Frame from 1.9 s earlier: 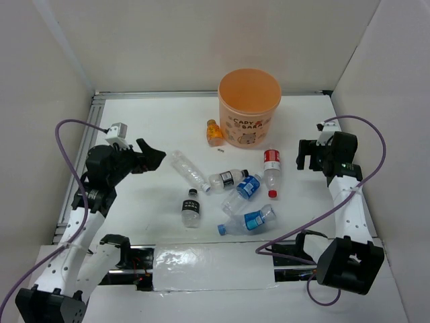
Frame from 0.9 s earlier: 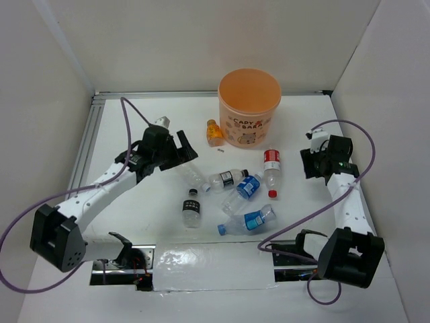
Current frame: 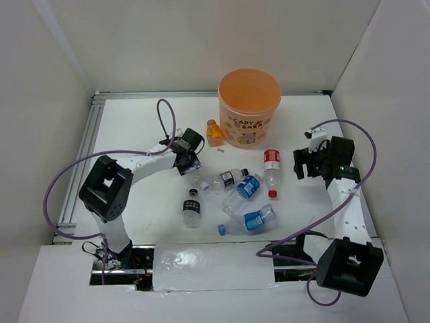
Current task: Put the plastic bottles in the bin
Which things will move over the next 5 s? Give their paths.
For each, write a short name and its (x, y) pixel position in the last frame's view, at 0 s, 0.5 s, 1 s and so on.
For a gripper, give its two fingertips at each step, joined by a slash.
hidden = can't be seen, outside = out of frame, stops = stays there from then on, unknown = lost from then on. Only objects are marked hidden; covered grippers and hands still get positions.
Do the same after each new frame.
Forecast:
clear unlabeled bottle: (191, 170) (222, 113) (249, 66) hidden (252, 98) (252, 98) hidden hidden hidden hidden hidden
red-label bottle: (271, 171) (271, 171) (271, 171) (271, 171) (275, 168) (300, 123) (277, 88) (253, 62) (237, 102) (235, 104) (234, 105)
black-label bottle: (191, 209) (191, 209) (191, 209) (191, 209) (191, 209) (191, 209) (191, 209) (191, 209) (196, 202) (216, 175) (236, 106)
robot's left gripper: (188, 171)/(196, 167) (216, 120)/(227, 119) (242, 65)/(260, 65) (231, 79)/(255, 82) (183, 165)/(207, 169) (177, 202)/(200, 205) (182, 206)/(204, 209) (181, 209)/(202, 211) (180, 212)/(200, 214) (195, 199)/(212, 202) (238, 88)/(256, 90)
robot's right gripper: (295, 169)/(314, 163) (290, 169)/(294, 167) (282, 174)/(298, 161) (274, 169)/(288, 165) (266, 163)/(276, 164) (297, 127)/(307, 125) (256, 78)/(264, 72) (244, 61)/(252, 54) (235, 73)/(250, 61) (284, 92)/(284, 91) (270, 187)/(279, 164)

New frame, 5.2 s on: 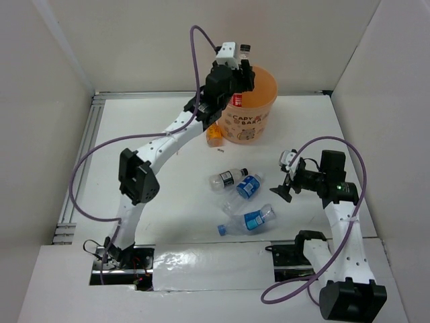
black-label bottle: (245, 69) (253, 106) stops
blue-label bottle with white cap: (243, 193) (243, 193) (242, 194) (243, 195) (245, 166) (247, 83) (252, 81) (257, 104) stops
small orange bottle: (214, 133) (214, 133) (214, 133) (214, 133) (214, 133) (214, 133) (214, 133) (215, 133) (212, 135) (204, 140) (198, 142)
blue-label bottle with blue cap: (249, 221) (249, 221) (249, 221) (251, 225) (257, 228) stops
robot's left gripper: (237, 74)/(254, 74) (232, 85)/(254, 86) (177, 158)/(198, 158) (175, 170)/(196, 167) (197, 135)/(216, 132) (202, 134)/(220, 131) (201, 134)/(219, 132) (205, 136)/(223, 134) (206, 138)/(221, 137) (194, 149)/(210, 147) (192, 137)/(207, 136)
robot's right gripper: (270, 188)/(279, 165) (267, 192)/(270, 168) (254, 200)/(245, 179) (253, 205)/(245, 193) (255, 177)/(252, 160) (252, 73)/(263, 56) (247, 77)/(262, 60) (281, 85)/(299, 69) (279, 118)/(295, 104) (278, 133)/(294, 117) (278, 140)/(293, 124)

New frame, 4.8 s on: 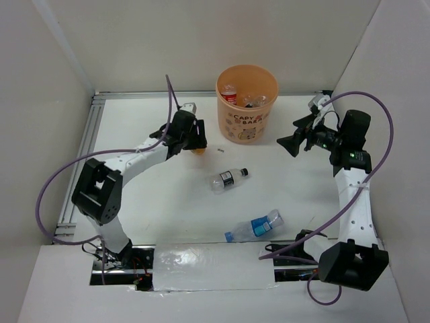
small orange bottle: (198, 141) (200, 143) (230, 98) (251, 81) hidden hidden hidden hidden hidden hidden hidden
blue-label bottle with blue cap: (256, 227) (256, 227) (256, 227) (256, 227) (256, 227) (256, 227) (256, 227) (255, 227) (250, 190) (246, 126) (246, 65)
robot's left gripper: (191, 143)/(206, 142) (193, 143)/(208, 143) (214, 96)/(228, 97) (239, 82)/(252, 81) (233, 84)/(251, 83) (206, 157)/(224, 168) (207, 169)/(224, 180) (194, 169)/(214, 179) (187, 171)/(207, 182) (184, 173)/(204, 184) (210, 170)/(228, 184)
robot's right gripper: (278, 139)/(293, 123) (277, 141)/(293, 125) (276, 150)/(289, 135) (276, 157)/(291, 139) (273, 186)/(279, 165) (265, 215)/(257, 191) (259, 231)/(245, 209) (266, 240)/(254, 219) (256, 213)/(254, 206) (254, 130)/(256, 123) (244, 78)/(256, 60)

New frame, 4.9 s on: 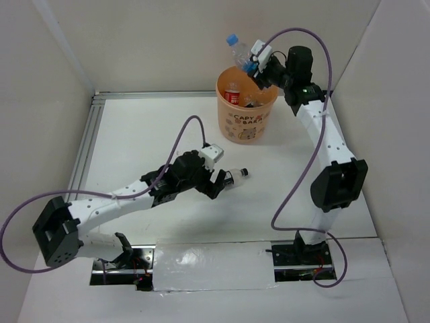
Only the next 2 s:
blue-label bottle with blue cap: (247, 61) (245, 90) stops
black-label bottle: (228, 179) (228, 179) (228, 179) (255, 90) (253, 86)
robot's left gripper: (206, 172)/(224, 186) (223, 170)/(238, 184) (223, 175)/(232, 184) (246, 85)/(260, 92) (237, 88)/(257, 91)
robot's right gripper: (248, 75)/(256, 62) (267, 83)/(285, 67) (292, 123)/(311, 110) (294, 157)/(296, 155) (288, 166)/(300, 156)

